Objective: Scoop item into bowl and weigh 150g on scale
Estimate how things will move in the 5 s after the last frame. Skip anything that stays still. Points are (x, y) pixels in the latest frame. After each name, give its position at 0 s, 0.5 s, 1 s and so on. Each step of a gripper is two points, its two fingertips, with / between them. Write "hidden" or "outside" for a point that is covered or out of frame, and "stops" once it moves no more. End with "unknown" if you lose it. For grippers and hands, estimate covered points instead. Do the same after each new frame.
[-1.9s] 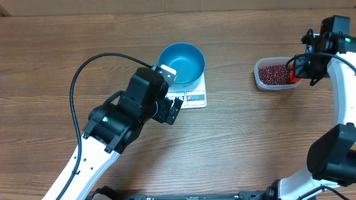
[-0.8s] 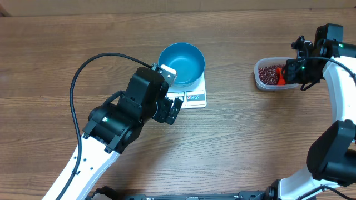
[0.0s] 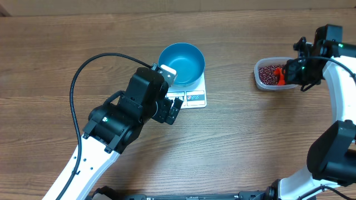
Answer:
red measuring scoop: (282, 76) (290, 72) (285, 73) (281, 74) (277, 74) (276, 74) (275, 74) (275, 73) (275, 73) (278, 73) (280, 71)
robot's right gripper: (288, 79)/(288, 79) (295, 72)/(295, 72) (290, 75)/(290, 75) (280, 80)/(280, 80) (275, 77)/(275, 77) (276, 78)/(276, 78) (281, 80)/(281, 80) (277, 81)/(277, 81) (277, 80)/(277, 81) (283, 80)/(283, 80) (286, 78)/(286, 78)

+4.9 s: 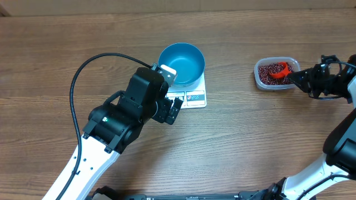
red measuring scoop: (281, 71) (277, 71) (275, 72) (273, 69) (268, 63) (248, 57) (224, 57) (200, 57) (187, 61) (186, 62) (187, 53)
robot's right gripper: (288, 78)/(288, 78) (285, 78)/(285, 78) (283, 80)/(283, 80) (282, 79)/(282, 79) (280, 73)/(280, 73) (258, 66)/(258, 66) (227, 55)/(227, 55) (206, 61)/(206, 61) (198, 67)/(198, 67) (195, 71)/(195, 71) (198, 61)/(198, 61)

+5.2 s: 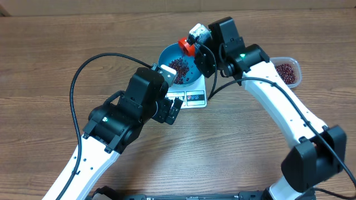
red measuring scoop: (188, 48) (190, 52) (207, 48) (255, 50) hidden hidden hidden hidden (274, 75) stops
robot's right gripper: (199, 57)/(199, 57) (201, 61)/(201, 61) (207, 60)/(207, 60) (264, 65)/(264, 65) (288, 72)/(288, 72) (286, 79)/(286, 79) (278, 83)/(278, 83) (270, 83)/(270, 83) (273, 81)/(273, 81) (269, 82)/(269, 82) (276, 85)/(276, 85)

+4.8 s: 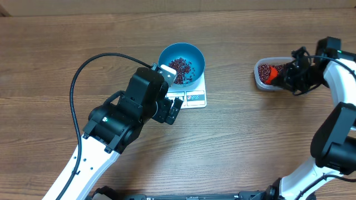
red measuring scoop: (274, 75) (274, 77) (274, 74) (277, 75) (279, 74) (275, 69) (262, 62) (238, 61) (213, 59) (192, 59) (189, 59)
robot's right gripper: (274, 84)/(274, 84) (274, 83)/(274, 83) (278, 80)/(278, 80) (283, 83)/(283, 83) (285, 83)/(285, 83) (284, 79)/(284, 79) (269, 74)/(269, 74) (239, 64)/(239, 64) (214, 61)/(214, 61) (201, 70)/(201, 70) (200, 69)/(200, 69)

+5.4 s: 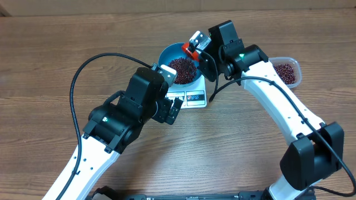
red measuring scoop: (191, 52) (193, 48) (236, 52) (274, 57) (291, 59) (291, 56) (291, 55) stops
robot's right gripper: (204, 63)/(204, 63) (206, 60)/(206, 60) (228, 61)/(228, 61) (281, 75)/(281, 75) (290, 77)/(290, 77) (289, 72)/(291, 73) (290, 70)/(290, 70) (289, 69)/(291, 69) (290, 67)/(291, 67) stops

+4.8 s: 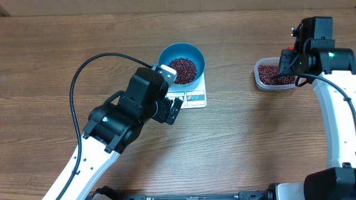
red measuring scoop: (291, 53) hidden hidden (279, 78) (275, 79) (271, 77) (270, 76) (271, 76) (273, 75) (277, 70) (280, 63)
robot's right gripper: (289, 64)/(293, 65) (291, 65)/(291, 65) (285, 70)/(285, 70) (279, 76)/(279, 76) (273, 78)/(273, 78) (265, 75)/(265, 75) (271, 75)/(271, 75) (275, 77)/(275, 77) (280, 79)/(280, 79) (289, 77)/(289, 77) (292, 70)/(292, 70)

